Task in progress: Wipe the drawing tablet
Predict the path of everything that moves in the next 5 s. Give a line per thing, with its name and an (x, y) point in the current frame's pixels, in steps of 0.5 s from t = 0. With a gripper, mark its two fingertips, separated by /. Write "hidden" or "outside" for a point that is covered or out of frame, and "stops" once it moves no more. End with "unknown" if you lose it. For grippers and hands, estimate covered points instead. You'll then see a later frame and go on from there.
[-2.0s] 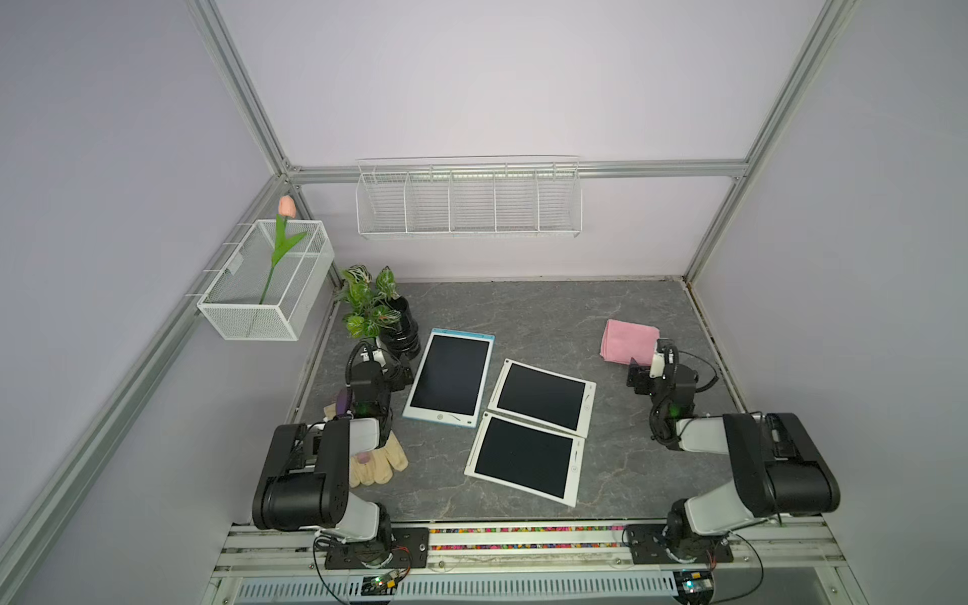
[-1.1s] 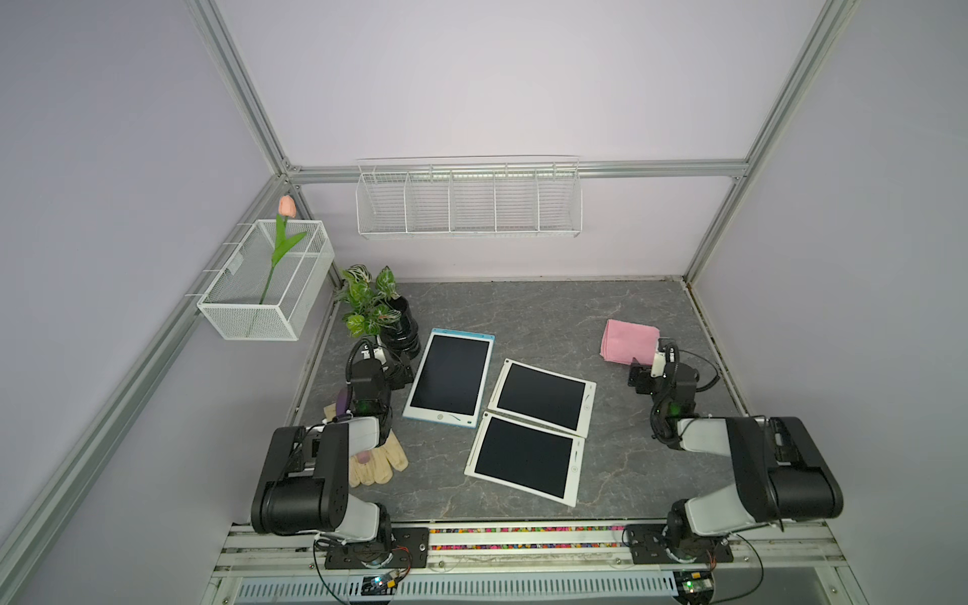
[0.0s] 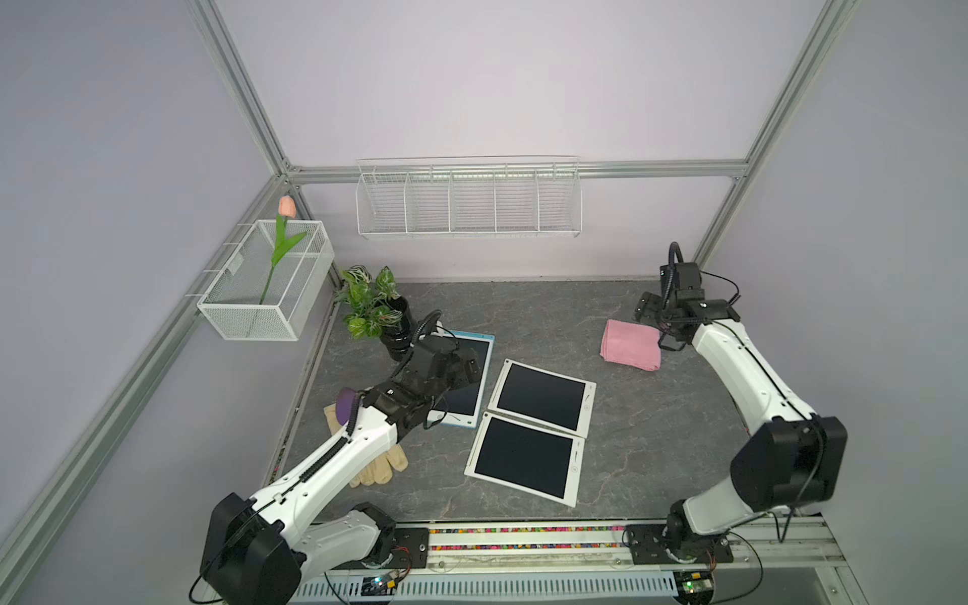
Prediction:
pink cloth: (631, 345) (631, 345) (631, 345) (631, 345) (631, 346) (634, 337) (641, 313) (610, 313) (603, 327) (603, 327) (570, 354)
robot's left gripper: (438, 364)/(474, 355) (469, 366)/(499, 361) (478, 357)/(508, 352) (478, 358)/(506, 349) (479, 356)/(506, 346) (477, 352)/(502, 342) (478, 361)/(500, 354) (485, 385)/(494, 383) (491, 392)/(500, 390) (493, 399)/(503, 396) (513, 391)/(519, 388)
robot's right gripper: (643, 309)/(676, 323) (628, 333)/(661, 346) (618, 337)/(648, 347) (617, 344)/(643, 353) (619, 348)/(639, 355) (630, 351)/(632, 352) (643, 314)/(644, 314) (615, 321)/(617, 321) (609, 335)/(611, 335) (609, 335)/(610, 335) (586, 360)/(587, 360)

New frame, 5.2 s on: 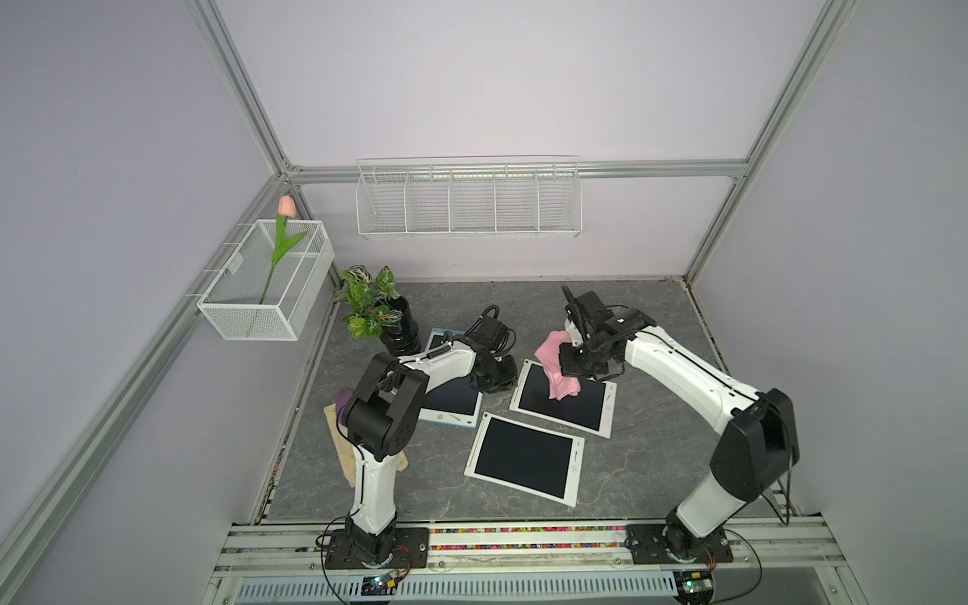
pink cloth: (557, 365) (528, 374) (527, 367) (527, 366) (531, 384) (534, 384) (537, 384) (547, 363) (579, 378) (531, 378) (558, 389)
robot's right gripper: (565, 372)/(567, 372) (535, 378)/(536, 378) (526, 382)/(527, 383) (529, 363)/(530, 363) (533, 386)/(534, 387) (530, 366)/(531, 366) (539, 390)/(541, 390) (547, 369)/(549, 369) (582, 384)/(583, 384) (532, 382)/(533, 382) (562, 394)/(563, 394)

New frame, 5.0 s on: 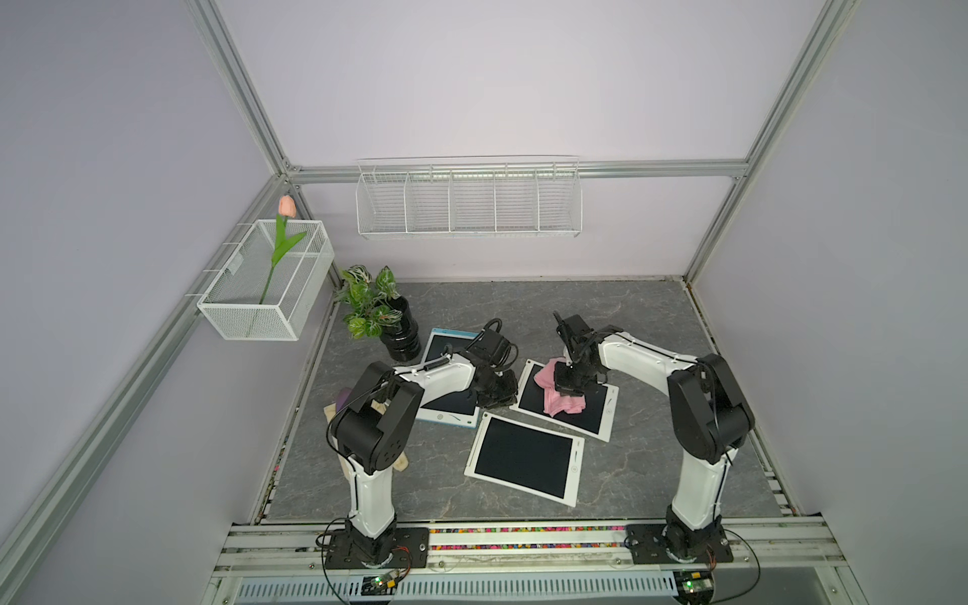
pink cloth: (558, 389) (553, 389) (543, 390) (531, 394) (534, 394) (530, 395) (547, 399) (551, 394) (543, 393) (542, 395) (560, 400)
white drawing tablet: (564, 399) (564, 399) (565, 400) (566, 403) (566, 405) (564, 404) (571, 401) (576, 398) (579, 398) (584, 398) (587, 398)
robot's left gripper: (512, 402)/(516, 401) (523, 358)/(530, 356) (525, 366)/(530, 365) (526, 368)/(531, 367) (526, 370)/(531, 368) (526, 370)/(531, 369) (527, 370)/(532, 369) (529, 372)/(533, 371) (529, 372)/(534, 370) (530, 370)/(535, 369) (536, 372)/(544, 370)
robot's right gripper: (562, 394)/(563, 394) (557, 393)/(558, 393) (543, 394)/(544, 395) (534, 393)/(535, 394) (529, 400)/(530, 400) (543, 407)/(544, 407) (541, 404)/(542, 405) (561, 405)/(562, 405) (529, 400)/(530, 400) (556, 405)/(557, 405) (568, 395)/(569, 395)

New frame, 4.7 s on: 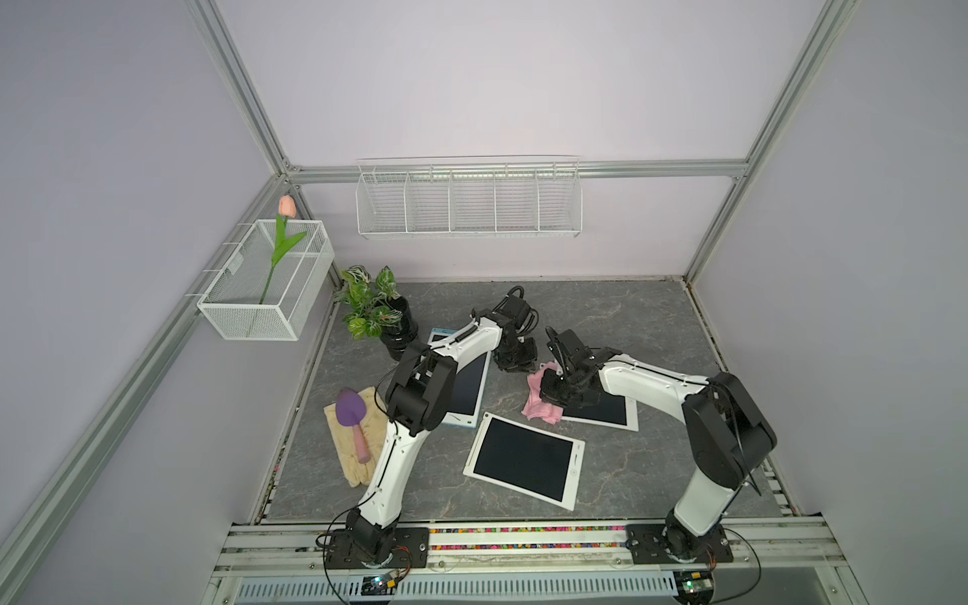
pink cloth: (543, 395) (572, 404) (570, 404) (573, 407) (577, 410) (558, 405) (560, 399) (573, 389) (555, 385) (576, 387) (588, 392)
robot's right gripper: (544, 399)/(545, 400) (574, 409)/(575, 410) (572, 409)/(573, 410) (548, 411)/(549, 411) (562, 411)/(564, 412) (555, 405)/(556, 406) (581, 406)/(582, 406) (557, 387)/(558, 387) (554, 385)/(555, 385) (600, 388)/(601, 389) (558, 390)/(559, 391)

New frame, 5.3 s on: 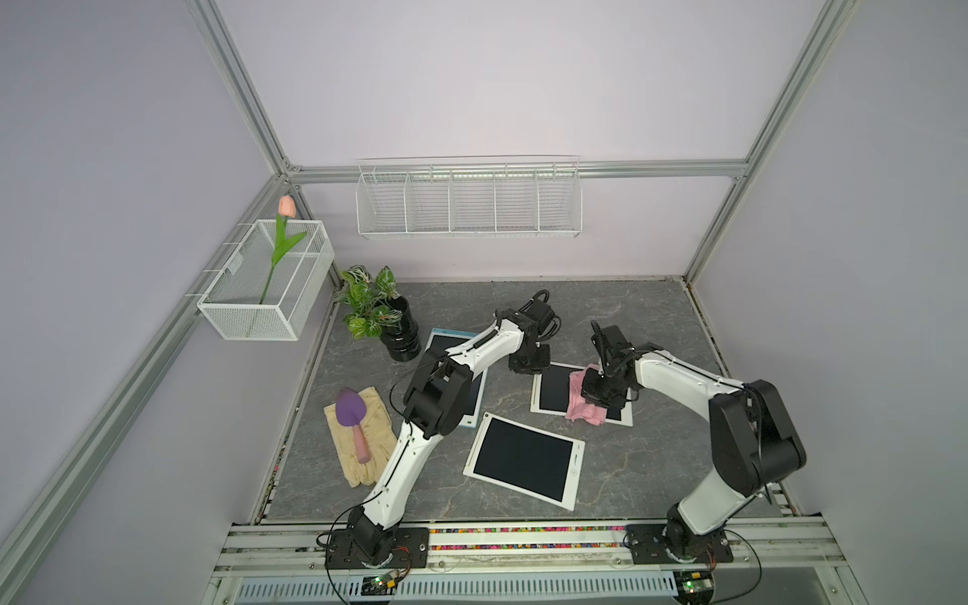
pink cloth: (587, 396) (588, 404) (627, 416) (609, 424) (597, 412) (609, 390) (605, 393) (602, 392) (616, 394) (619, 392) (609, 392)
white drawing tablet: (582, 393) (582, 393) (582, 393) (564, 390) stops
robot's left gripper: (535, 374)/(540, 373) (535, 374)/(540, 373) (535, 374)/(540, 373) (527, 367)/(532, 367) stops
robot's right gripper: (587, 402)/(588, 402) (567, 412)/(568, 412) (637, 423)/(638, 423) (612, 425)/(613, 426) (599, 413)/(600, 414) (603, 396)/(604, 396) (616, 392)/(617, 392) (616, 391)/(617, 392) (610, 395)/(612, 395) (636, 391)/(637, 391) (611, 389)/(612, 389)

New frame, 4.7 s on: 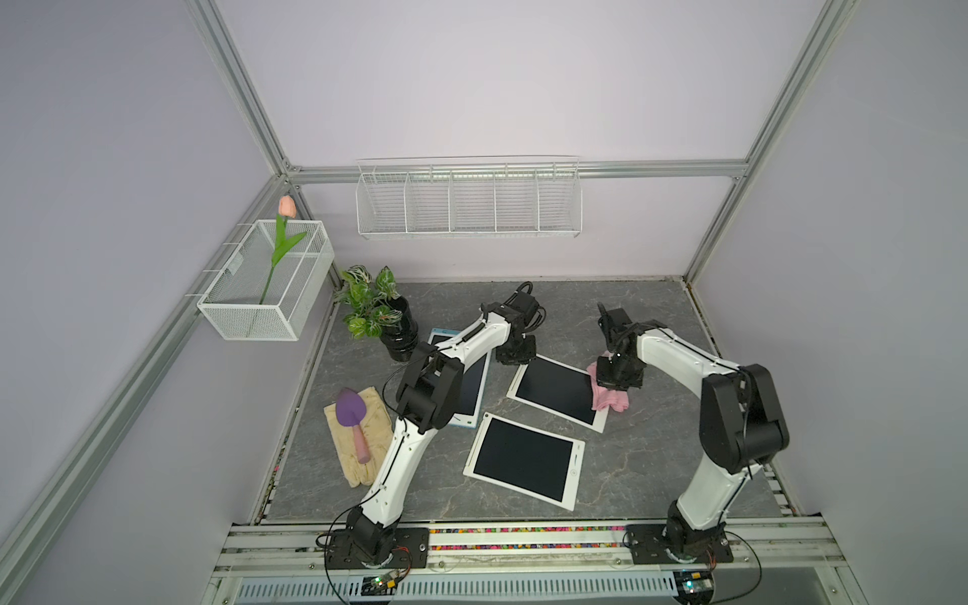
pink cloth: (608, 389) (610, 394) (611, 392) (611, 384) (605, 383) (595, 386) (596, 389) (603, 393) (613, 399) (598, 408) (620, 401)
robot's right gripper: (611, 388)/(612, 388) (610, 394)/(611, 394) (612, 389)/(613, 389) (632, 395)/(633, 395) (607, 391)/(609, 391) (620, 392)/(621, 392) (611, 394)/(612, 394) (602, 390)/(603, 390) (627, 406)/(628, 406) (599, 414)/(600, 414) (631, 412)/(632, 412)

